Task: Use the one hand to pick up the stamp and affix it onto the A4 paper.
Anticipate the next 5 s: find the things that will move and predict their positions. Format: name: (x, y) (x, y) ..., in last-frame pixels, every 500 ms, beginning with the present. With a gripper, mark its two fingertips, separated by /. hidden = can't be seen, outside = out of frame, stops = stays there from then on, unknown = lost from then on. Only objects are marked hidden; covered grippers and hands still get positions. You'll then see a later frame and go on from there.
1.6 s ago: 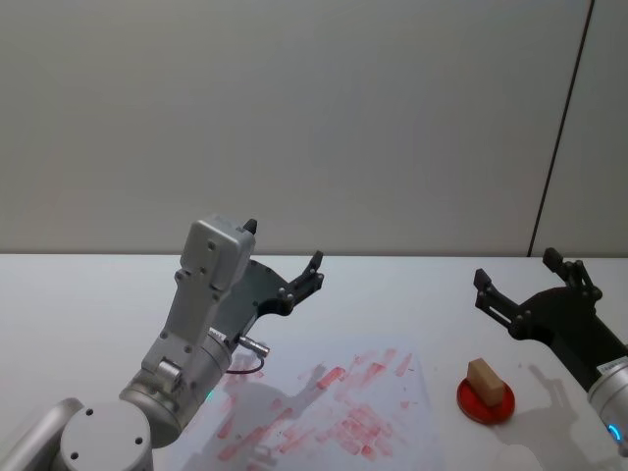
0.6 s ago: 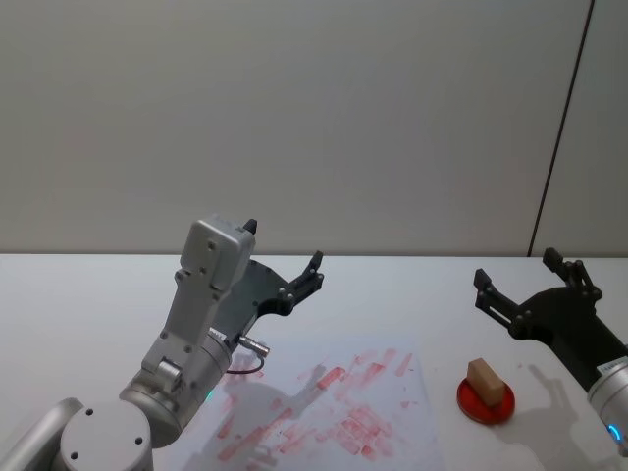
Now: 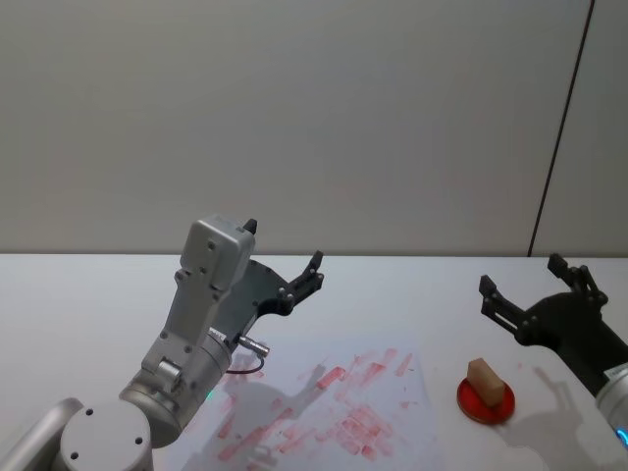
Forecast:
robot's right gripper: (486, 282)/(551, 260) (504, 335)/(566, 311) (484, 369)/(542, 341) (457, 381)/(512, 354) (441, 384)/(495, 357) (442, 389)/(496, 363) (443, 390)/(497, 365) (443, 380)/(498, 357) (447, 372)/(504, 351) (449, 371)/(506, 351) (451, 376)/(506, 355)

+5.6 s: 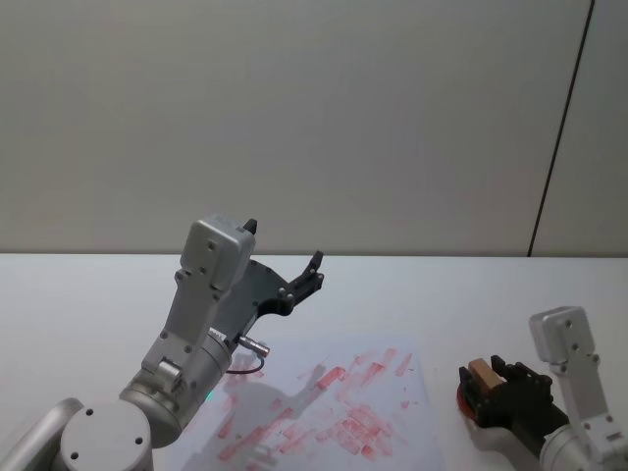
wooden block stamp: (486, 382) (485, 380) (456, 332) (410, 325) (379, 358) (364, 399) (361, 402) (359, 352) (425, 300) (476, 314) (495, 345)
white paper with red marks: (311, 405) (311, 405) (311, 405) (311, 405) (311, 405) (310, 404) (307, 405) (304, 394) stops
robot's right gripper: (465, 372)/(492, 362) (472, 368)/(485, 362) (447, 314)/(460, 309) (392, 304)/(405, 299) (362, 356)/(373, 348) (352, 395)/(363, 386) (350, 398)/(361, 390) (347, 339)/(359, 332) (415, 279)/(428, 274) (468, 303)/(481, 298) (489, 337)/(501, 331)

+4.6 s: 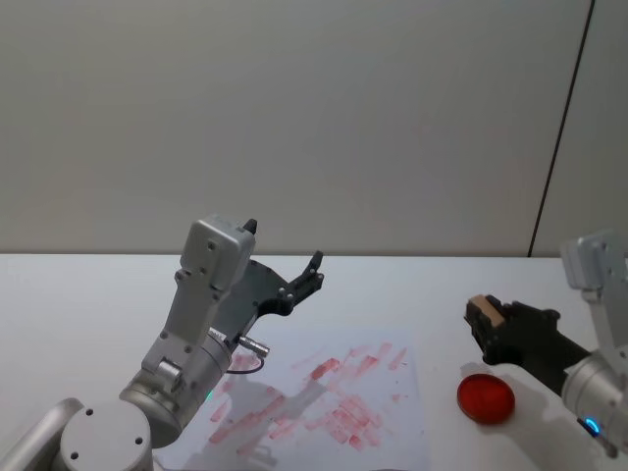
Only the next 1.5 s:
wooden block stamp: (485, 320) (497, 352) (495, 372) (492, 381)
robot's right gripper: (474, 310)/(487, 305) (489, 343)/(502, 337) (483, 361)/(496, 355) (468, 373)/(503, 354)

